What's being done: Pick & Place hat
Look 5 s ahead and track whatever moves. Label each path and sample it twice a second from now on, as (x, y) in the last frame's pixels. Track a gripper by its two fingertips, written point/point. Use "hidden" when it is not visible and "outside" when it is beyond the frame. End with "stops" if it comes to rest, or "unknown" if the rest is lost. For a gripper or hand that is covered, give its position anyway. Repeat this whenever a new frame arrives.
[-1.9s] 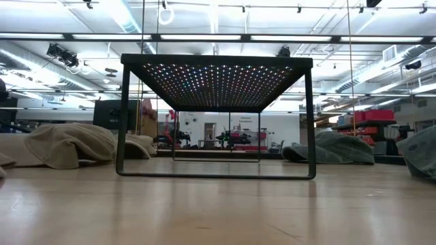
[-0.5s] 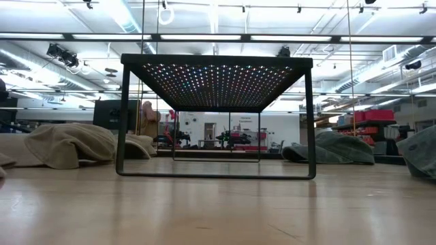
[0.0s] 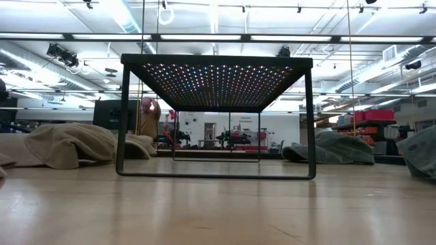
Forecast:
robot's right gripper: outside outside outside/(374, 0) (385, 22)/(381, 25) (419, 52)/(409, 58) outside/(426, 70) outside/(427, 73) outside outside outside outside

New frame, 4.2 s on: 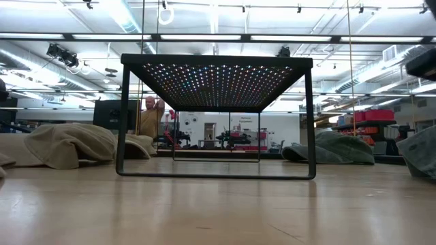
dark green washed baseball cap: (424, 151) (424, 151) (423, 152) (423, 152) (422, 146) (414, 135) (381, 97) (348, 60) (314, 32) (278, 42) (241, 52)
robot's right gripper: outside outside outside outside outside outside outside outside (308, 8)/(308, 8) (256, 21)/(256, 21) (231, 28)/(231, 28)

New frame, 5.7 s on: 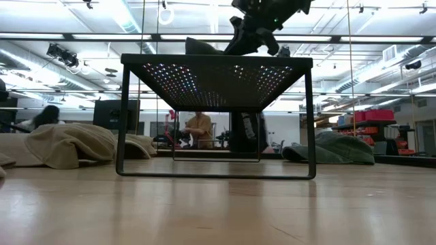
dark green washed baseball cap: (222, 70) (220, 71) (215, 79) (214, 83) stops
robot's right gripper: (226, 56)/(226, 56) (224, 56)/(224, 56) (223, 60)/(222, 59) (228, 55)/(227, 54) (255, 57)/(257, 56) (288, 79)/(290, 78) (318, 104)/(315, 102) (330, 118)/(325, 116) (334, 132)/(328, 130) (331, 135)/(328, 134) (331, 134)/(331, 134)

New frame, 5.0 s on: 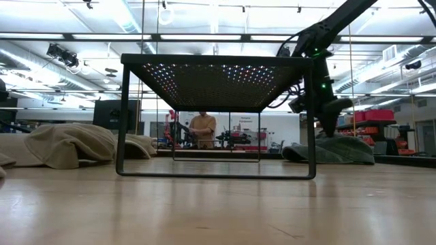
dark green baseball cap: (330, 150) (330, 149) (330, 149) (330, 151) (330, 152) (331, 148) (329, 132) (330, 125) (331, 117) (334, 110) (330, 133)
robot's right gripper: (330, 134)/(330, 134) (328, 123)/(328, 123) (324, 126)/(317, 123) (330, 138)/(322, 135) (329, 141)/(327, 140) (328, 135)/(328, 135) (327, 113)/(327, 113) (329, 101)/(329, 101) (328, 89)/(328, 89) (331, 80)/(331, 80) (333, 80)/(329, 79)

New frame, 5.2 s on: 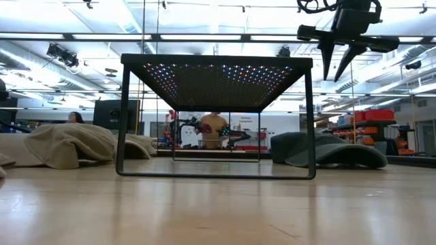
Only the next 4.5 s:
robot's right gripper: (335, 81)/(327, 79) (322, 76)/(310, 74) (312, 74)/(309, 75) (308, 77)/(312, 79) (307, 85)/(312, 87) (315, 87)/(322, 90) (324, 76)/(330, 80) (334, 84)/(340, 88) (324, 82)/(330, 87) (313, 65)/(317, 71)

